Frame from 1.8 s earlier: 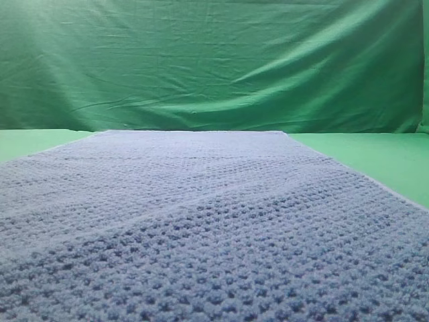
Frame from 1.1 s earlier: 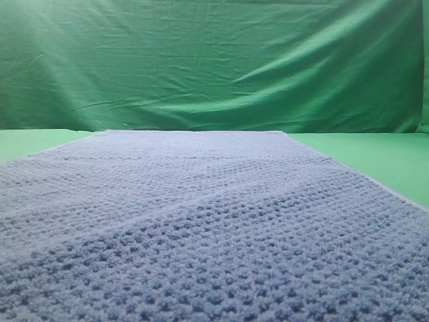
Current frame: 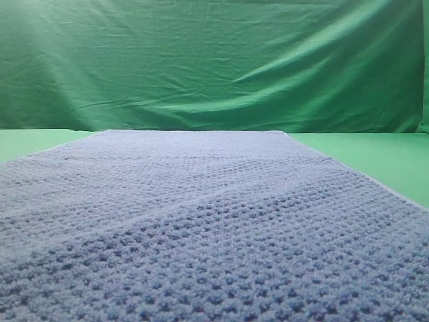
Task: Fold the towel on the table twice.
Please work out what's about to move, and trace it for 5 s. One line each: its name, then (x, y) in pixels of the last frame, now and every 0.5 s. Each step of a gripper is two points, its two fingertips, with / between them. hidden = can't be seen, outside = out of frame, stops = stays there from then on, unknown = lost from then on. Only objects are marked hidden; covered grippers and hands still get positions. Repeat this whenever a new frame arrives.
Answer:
left gripper: outside outside outside outside outside (0, 64)/(4, 63) (1, 114)/(17, 112) (0, 124)/(53, 124) (0, 143)/(60, 146) (4, 157)/(62, 159) (19, 158)/(55, 159)
right gripper: outside outside outside outside outside (355, 68)/(366, 70) (325, 116)/(345, 116) (288, 124)/(350, 124) (283, 145)/(350, 145) (281, 160)/(344, 158) (279, 160)/(319, 159)

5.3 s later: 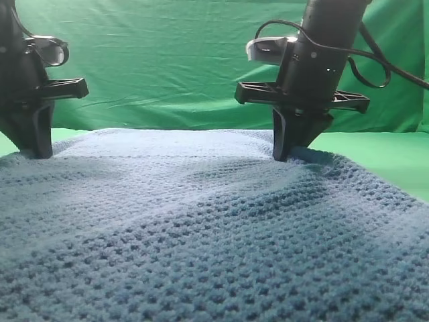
blue knitted towel: (209, 223) (205, 177) (192, 60) (201, 77) (206, 77) (212, 78) (211, 83) (212, 92) (213, 111) (217, 137) (221, 147)
left gripper: (34, 158)/(44, 158) (37, 151)/(47, 152) outside outside outside outside outside outside outside outside (42, 97)/(54, 95)
right gripper: (280, 160)/(291, 158) (286, 142)/(296, 139) outside outside outside outside outside outside outside outside (342, 84)/(354, 83)

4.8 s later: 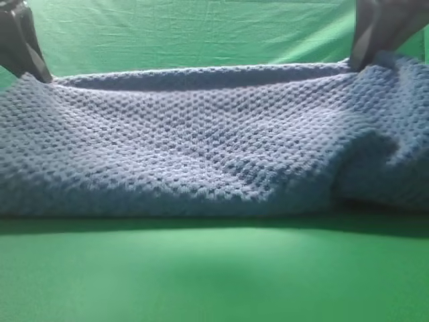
blue knitted towel: (220, 141) (222, 153) (222, 160) (222, 166) stops
left gripper: (36, 84)/(48, 82) (49, 111)/(59, 109) outside outside outside outside outside outside outside outside outside
right gripper: (355, 70)/(367, 70) (329, 100)/(340, 98) outside outside outside outside outside outside outside outside outside

